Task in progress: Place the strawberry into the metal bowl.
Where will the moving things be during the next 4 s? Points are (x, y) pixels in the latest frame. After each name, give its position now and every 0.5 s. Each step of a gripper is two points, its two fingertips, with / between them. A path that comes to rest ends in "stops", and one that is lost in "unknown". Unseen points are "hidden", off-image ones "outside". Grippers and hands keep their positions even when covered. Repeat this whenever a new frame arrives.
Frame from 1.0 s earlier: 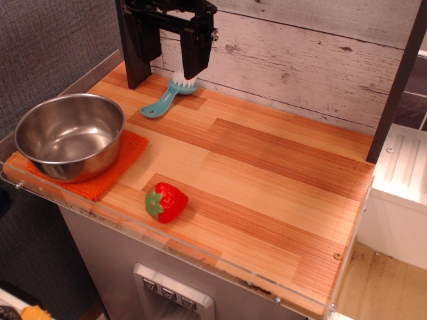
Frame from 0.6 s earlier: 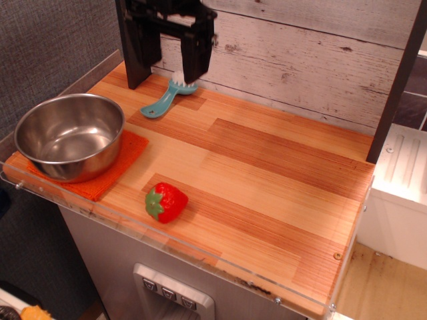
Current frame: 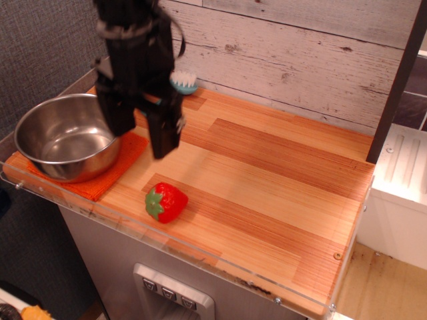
red toy strawberry: (166, 203) (167, 203) (169, 206) (171, 209) (163, 177) (140, 92) (86, 69) (58, 80) (84, 126)
black robot gripper: (124, 132)/(162, 155) (137, 172)/(171, 198) (141, 185)/(173, 210) (145, 198)/(174, 223) (135, 174)/(165, 195) (107, 93)/(140, 107) (53, 72)/(86, 84) (26, 82)/(58, 94) (25, 86)/(63, 100)

